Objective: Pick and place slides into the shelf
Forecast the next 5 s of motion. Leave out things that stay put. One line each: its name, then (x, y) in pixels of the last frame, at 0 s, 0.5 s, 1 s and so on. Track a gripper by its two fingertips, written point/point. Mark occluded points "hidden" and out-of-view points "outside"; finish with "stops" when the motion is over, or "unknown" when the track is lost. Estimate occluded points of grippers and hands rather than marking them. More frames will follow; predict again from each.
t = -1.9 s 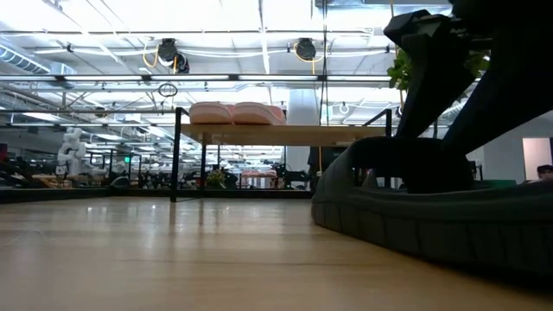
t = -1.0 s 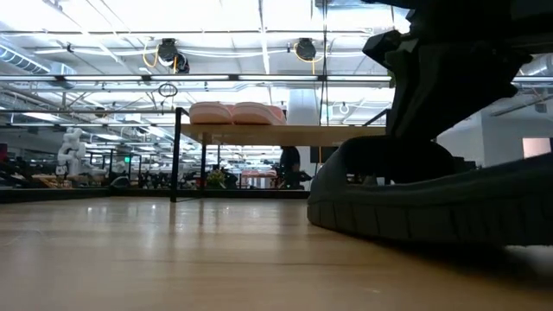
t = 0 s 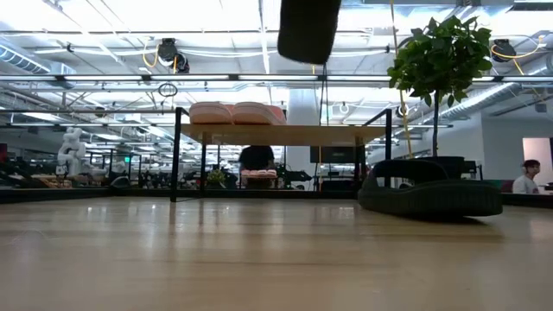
black slide sandal: (309, 19) (311, 78) (310, 102) (304, 112) (302, 114) (300, 114) (302, 114) stops
robot's left gripper: outside (138, 44)/(138, 44) (131, 50)/(131, 51) (135, 53)/(136, 54) stops
robot's right gripper: (317, 8)/(317, 8) (315, 64)/(315, 64) (313, 91)/(313, 91) (306, 105)/(306, 105) (303, 105)/(303, 105) (302, 105)/(302, 103) (305, 108)/(306, 102) (307, 107)/(308, 100) (304, 107)/(305, 100) (304, 107)/(304, 100) (303, 106)/(303, 95)

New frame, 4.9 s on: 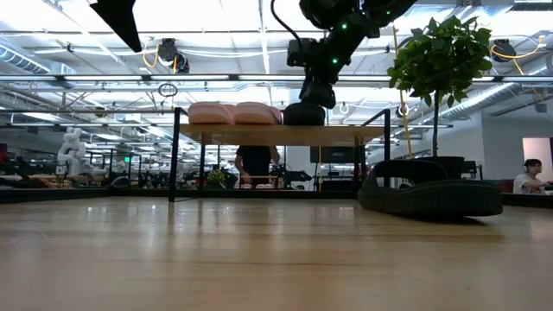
black slide sandal: (429, 191) (429, 191) (429, 191) (429, 191) (429, 190) (429, 189) (424, 175) (393, 79) (367, 74) (345, 78) (348, 93)
robot's left gripper: (138, 53)/(138, 54) (140, 52)/(140, 53) (143, 52)/(144, 52) (149, 51)/(150, 51) (149, 51)/(150, 51) (149, 51)/(150, 51) (149, 51)/(150, 51) (149, 51)/(150, 51) (149, 51)/(150, 51) (152, 50)/(153, 50) (154, 49)/(155, 49)
robot's right gripper: (301, 106)/(301, 97) (299, 84)/(299, 72) (359, 16)/(348, 11) (436, 85)/(409, 79) (422, 161)/(404, 148) (411, 173)/(400, 164) (403, 168)/(403, 168) (369, 90)/(369, 90) (345, 30)/(345, 30) (345, 67)/(345, 67) (347, 92)/(347, 92)

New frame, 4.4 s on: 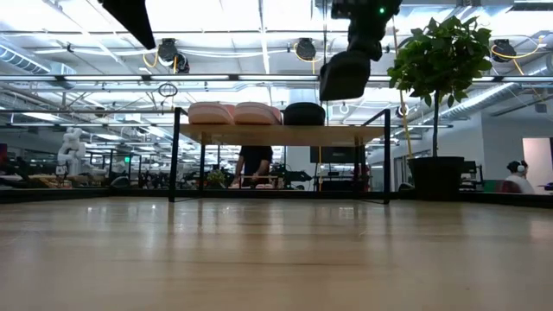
black slide sandal: (304, 114) (306, 114) (308, 114) (307, 115) (300, 114) (293, 114) stops
black slide sandal: (345, 76) (347, 91) (350, 106) (349, 108) (344, 109) (337, 110) (334, 111) (335, 111) stops
wooden shelf with black frame: (281, 149) (281, 149) (281, 149) (279, 149) (275, 149) (268, 149) stops
pink slide sandal: (213, 113) (213, 113) (213, 113) (211, 113) (207, 113) (200, 113) stops
pink slide sandal: (257, 113) (257, 113) (257, 113) (256, 113) (251, 113) (245, 113) stops
robot's right gripper: (345, 64)/(345, 64) (347, 91)/(347, 91) (346, 95)/(346, 95) (345, 95)/(345, 95) (340, 94)/(340, 94) (335, 98)/(335, 98) (332, 103)/(332, 103) (334, 105)/(334, 104) (333, 107)/(333, 104) (333, 109)/(333, 102) (329, 108)/(328, 98)

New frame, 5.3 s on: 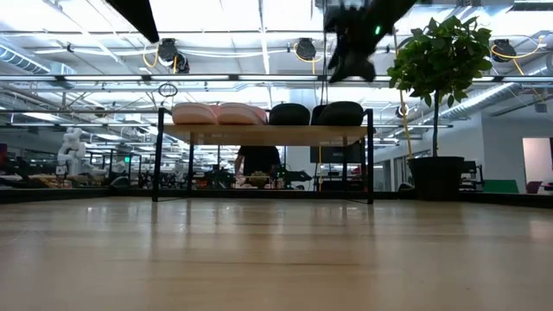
robot's left gripper: (155, 44)/(156, 44) outside outside outside outside (129, 13)/(125, 6) (133, 57)/(129, 52) (140, 92)/(136, 88) (151, 103)/(149, 100) stops
robot's right gripper: (329, 86)/(328, 74) outside outside outside (400, 30)/(397, 45) (429, 53)/(427, 65) (442, 67)/(441, 79) (425, 108)/(429, 115) (423, 123)/(429, 127) (418, 103)/(425, 109) (417, 91)/(424, 99)

